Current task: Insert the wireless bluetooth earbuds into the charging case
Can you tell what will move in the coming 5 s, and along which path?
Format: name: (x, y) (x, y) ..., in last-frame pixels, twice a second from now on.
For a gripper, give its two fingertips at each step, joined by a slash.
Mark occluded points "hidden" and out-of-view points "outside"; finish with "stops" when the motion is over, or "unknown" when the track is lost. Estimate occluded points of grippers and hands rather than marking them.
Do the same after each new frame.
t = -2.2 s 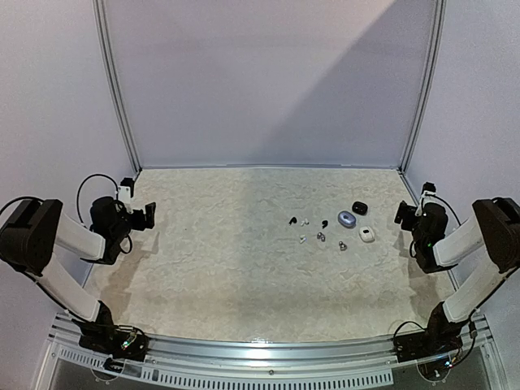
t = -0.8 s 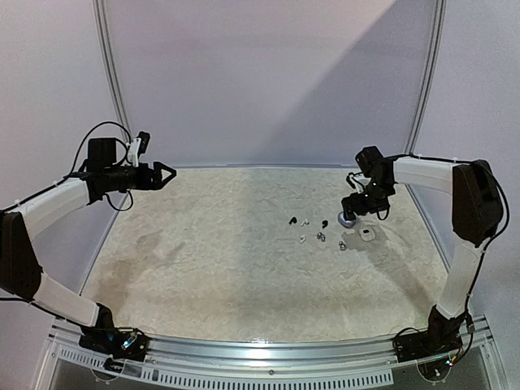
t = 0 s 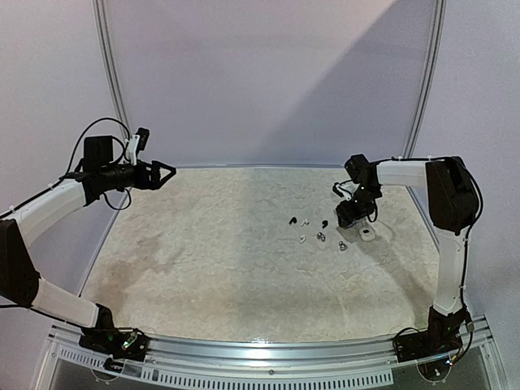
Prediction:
blue-purple charging case: (347, 219) (345, 215) (234, 149) (232, 148) (231, 146) (232, 146) (226, 149) (209, 169) (195, 178) (190, 181) (193, 185)
robot's left gripper: (156, 169)/(175, 171) (158, 168)/(177, 167) (198, 135)/(205, 137) (218, 144)/(221, 148) (221, 146)/(223, 148) (223, 147)/(224, 150) (219, 153)/(220, 160) (204, 174)/(203, 183) (191, 182)/(190, 193) (188, 185)/(186, 196) (193, 189)/(189, 209)
robot's right gripper: (340, 225)/(354, 218) (339, 220)/(350, 214) (256, 161)/(266, 144) (226, 153)/(234, 133) (222, 152)/(229, 131) (219, 163)/(232, 127) (249, 153)/(262, 123) (234, 168)/(240, 147) (201, 196)/(207, 178) (193, 191)/(196, 184) (196, 195)/(200, 188)

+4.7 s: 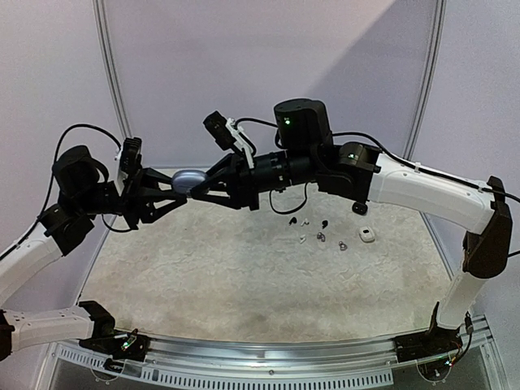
blue-purple charging case: (189, 183) (195, 186) (201, 186) (202, 186) (204, 188) (202, 203) (203, 210) (212, 218) (219, 224) (219, 223) (222, 228)
robot's left gripper: (188, 188)/(185, 199) (193, 191)/(190, 205) (197, 191)/(195, 200) (200, 191)/(197, 201) (201, 192)/(199, 202) (197, 201)/(197, 215) (198, 213)/(197, 227) (209, 225)/(208, 236) (214, 231)/(214, 240) (214, 230)/(214, 239) (216, 234)/(216, 243)
robot's right gripper: (193, 194)/(195, 186) (198, 197)/(202, 189) (204, 197)/(208, 187) (204, 197)/(208, 187) (202, 200)/(211, 178) (202, 206)/(211, 184) (202, 205)/(212, 184) (206, 211)/(218, 194) (205, 202)/(219, 182) (312, 172)/(329, 172) (343, 228)/(355, 228)

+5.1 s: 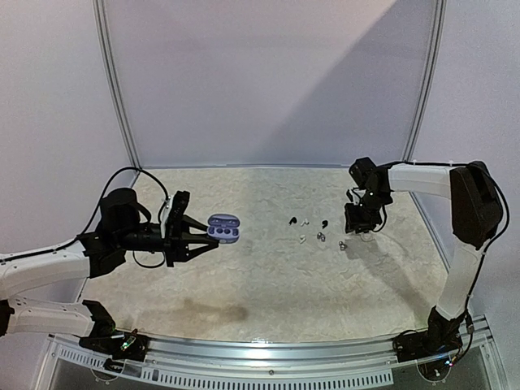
blue-purple charging case: (223, 229) (224, 231) (224, 232) (224, 232) (224, 231) (222, 222) (219, 214) (219, 210) (217, 213) stops
silvery purple earbud: (342, 245) (342, 245) (341, 249) (339, 254) (338, 258) hidden hidden hidden (330, 276) stops
robot's left gripper: (217, 235)/(218, 244) (218, 237)/(218, 246) (218, 237)/(218, 247) (218, 238)/(218, 248) (218, 237)/(218, 247) (217, 234)/(218, 245) (214, 220)/(216, 228) stops
robot's right gripper: (346, 231)/(355, 231) (344, 243)/(352, 243) (336, 245)/(343, 245) (334, 250)/(340, 250) (337, 256)/(341, 256) (337, 257)/(340, 257) (323, 220)/(326, 220) (337, 264)/(341, 265) (336, 277)/(340, 277) (333, 279)/(343, 280) (324, 261)/(335, 259)

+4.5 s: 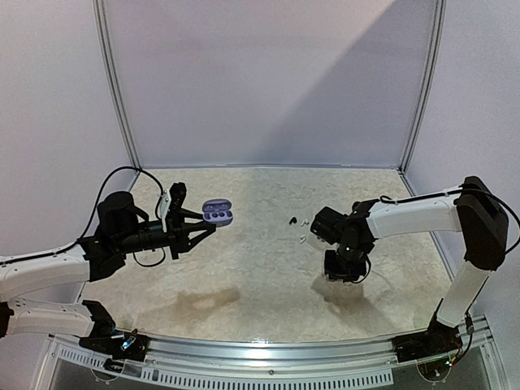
blue-purple charging case: (217, 213) (218, 215) (218, 216) (219, 218) (219, 219) (218, 218) (218, 218) (218, 218) (217, 210) (215, 197) (213, 183)
silvery purple earbud: (330, 278) (331, 277) (332, 277) (333, 277) (335, 280) (336, 281) (336, 281) (336, 281) (321, 256) (293, 209) (240, 170)
robot's left gripper: (211, 220)/(215, 228) (211, 220)/(215, 228) (212, 224)/(215, 232) (212, 225)/(215, 234) (212, 226)/(215, 234) (212, 226)/(215, 234) (212, 225)/(215, 233) (211, 224)/(214, 232) (211, 225)/(214, 234) (209, 204)/(213, 212) (210, 190)/(215, 198)
robot's right gripper: (333, 279)/(343, 280) (324, 261)/(335, 258) (326, 265)/(332, 260) (329, 274)/(333, 269) (332, 278)/(336, 274) (335, 278)/(338, 275) (336, 278)/(340, 275) (336, 280)/(340, 277) (339, 278)/(341, 276) (295, 205)/(298, 203) (230, 157)/(234, 155)

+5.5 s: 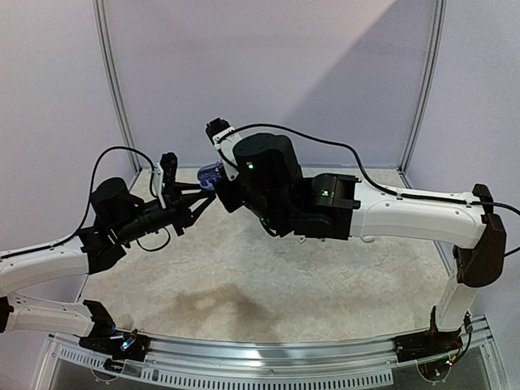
blue-purple charging case: (213, 176) (213, 175) (214, 175) (216, 177) (217, 179) (220, 181) (223, 187) (230, 229) (236, 258) stops
robot's left gripper: (209, 188)/(214, 195) (211, 187)/(216, 194) (211, 185)/(216, 191) (213, 187)/(218, 193) (212, 188)/(218, 194) (211, 183)/(216, 188) (212, 184)/(216, 189) (227, 219)/(228, 220) (220, 238)/(227, 244) (235, 239)/(228, 271) (233, 252)/(214, 274)
robot's right gripper: (221, 167)/(225, 165) (223, 168)/(227, 166) (224, 171)/(228, 168) (225, 173)/(229, 171) (226, 178)/(231, 174) (228, 187)/(234, 183) (228, 188)/(234, 184) (230, 219)/(235, 216) (274, 230)/(280, 228) (278, 247)/(308, 238) (284, 250)/(317, 243)

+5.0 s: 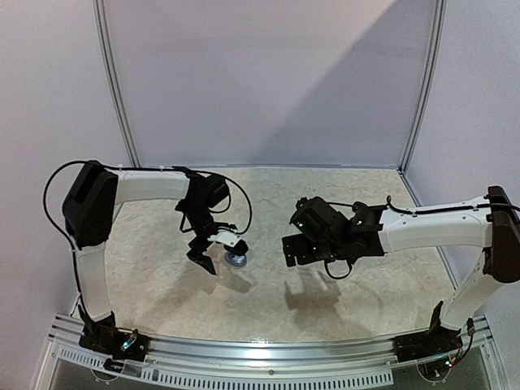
blue-purple charging case: (236, 258) (236, 256) (234, 257) (231, 260) (229, 217) (225, 210) (227, 207) (241, 190) (228, 193) (225, 192) (223, 190)
robot's left gripper: (233, 252)/(214, 275) (239, 246)/(220, 268) (237, 251)/(223, 265) (232, 256)/(222, 267) (230, 206)/(224, 226) (222, 200)/(220, 223) (221, 197)/(220, 221) (218, 204)/(215, 233) (222, 189)/(216, 206) (223, 189)/(217, 205) (221, 192)/(219, 200)
robot's right gripper: (284, 250)/(317, 243) (282, 251)/(315, 244) (281, 250)/(313, 244) (284, 248)/(317, 242) (283, 205)/(310, 206) (218, 207)/(238, 206) (219, 209)/(226, 208) (241, 185)/(247, 179) (225, 197)/(229, 188) (222, 197)/(226, 187) (221, 195)/(225, 185)

